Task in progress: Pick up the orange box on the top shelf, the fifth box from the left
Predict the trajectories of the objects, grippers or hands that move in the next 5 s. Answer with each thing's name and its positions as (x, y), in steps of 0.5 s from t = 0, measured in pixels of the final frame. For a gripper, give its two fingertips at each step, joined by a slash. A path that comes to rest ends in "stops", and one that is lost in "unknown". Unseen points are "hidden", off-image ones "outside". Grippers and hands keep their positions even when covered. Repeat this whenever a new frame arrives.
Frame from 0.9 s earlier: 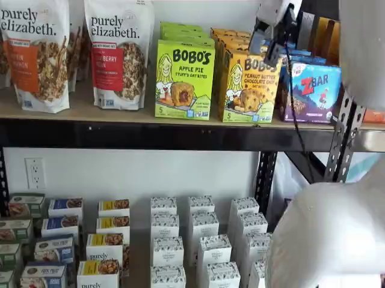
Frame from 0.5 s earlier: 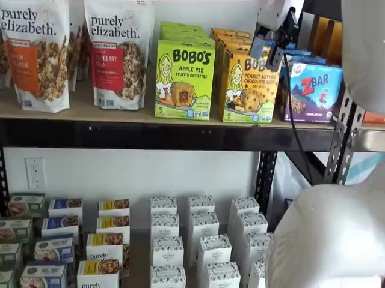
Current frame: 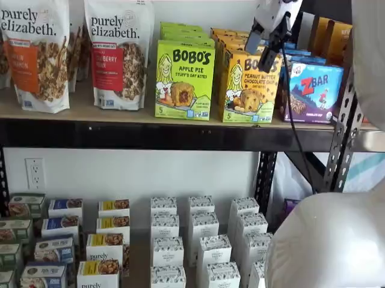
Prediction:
robot gripper: (250, 52)/(263, 71) (251, 46)/(263, 65) (252, 42)/(264, 61) (253, 42)/(265, 61) (254, 48)/(266, 67) (256, 54)/(268, 73) (256, 57)/(268, 76) (256, 58)/(267, 76) (256, 59)/(266, 77) (257, 61)/(264, 78) (258, 64)/(263, 78)

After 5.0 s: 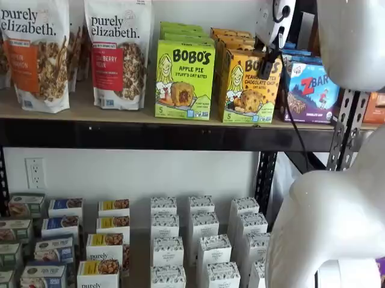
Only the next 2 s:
orange Bobo's peanut butter chocolate chip box: (251, 86) (251, 86) (252, 86) (255, 79) (257, 72)
robot gripper: (258, 64)/(263, 78) (259, 66)/(264, 77) (260, 68)/(264, 77) (264, 62)/(268, 70) (267, 55)/(271, 64)

